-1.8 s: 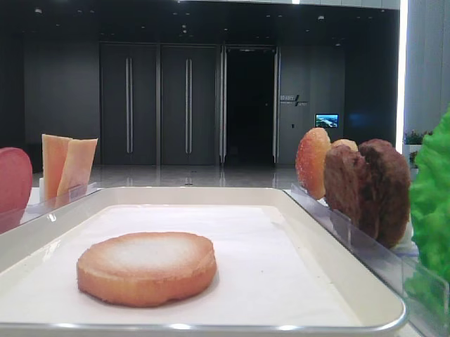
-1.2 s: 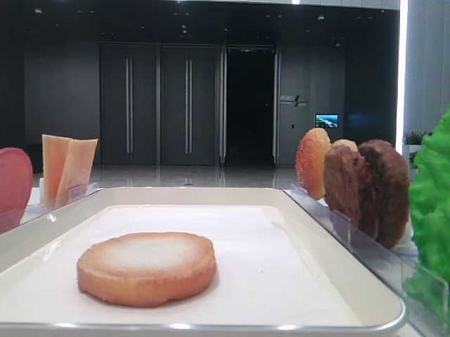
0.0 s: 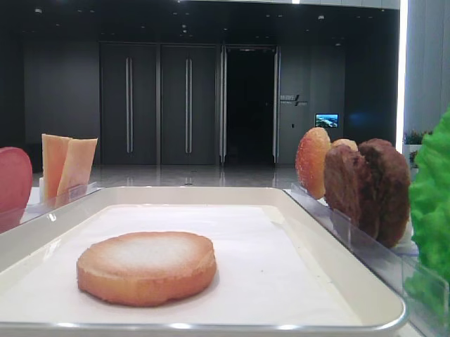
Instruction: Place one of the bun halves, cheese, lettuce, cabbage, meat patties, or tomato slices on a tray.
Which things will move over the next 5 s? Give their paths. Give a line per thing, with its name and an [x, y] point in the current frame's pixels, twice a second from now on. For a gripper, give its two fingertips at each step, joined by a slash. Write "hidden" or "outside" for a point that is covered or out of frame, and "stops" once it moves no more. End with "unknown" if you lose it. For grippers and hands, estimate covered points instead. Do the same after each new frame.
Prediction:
green lettuce leaf: [442, 204] [442, 204] [442, 204] [442, 204] [442, 204] [442, 204] [442, 203] [443, 200] [437, 123] [393, 47] [244, 52]
black robot gripper: outside outside outside [433, 85]/[449, 88] [431, 100]/[449, 102] [440, 117]/[449, 120] outside outside outside outside outside

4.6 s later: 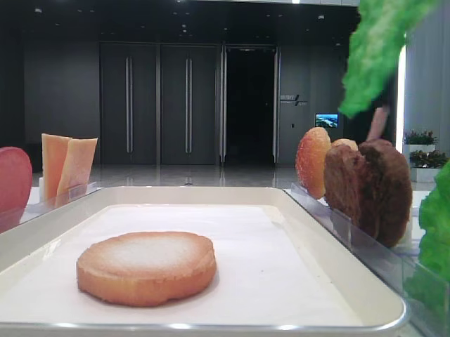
green lettuce leaf: [385, 39] [225, 54] [103, 100] [75, 150] [76, 183] [103, 201] [122, 217] [139, 227] [146, 239] [153, 252] [153, 252]
toasted bottom bun half: [146, 268] [146, 268] [146, 268] [146, 268] [146, 268] [146, 268] [150, 268] [157, 268] stops
black robot gripper: outside outside [139, 28]/[152, 48] [111, 79]/[124, 98] [107, 115]/[120, 132] [131, 139]/[145, 151] [155, 160]/[171, 166] [175, 172]/[195, 172] [162, 159]/[221, 188] [180, 122]/[262, 154] [241, 66]/[321, 86]

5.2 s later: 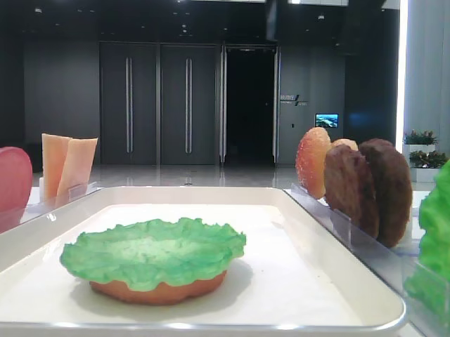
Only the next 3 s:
black robot gripper: [270, 39]/[349, 53] [394, 58]/[449, 63] outside outside outside outside outside

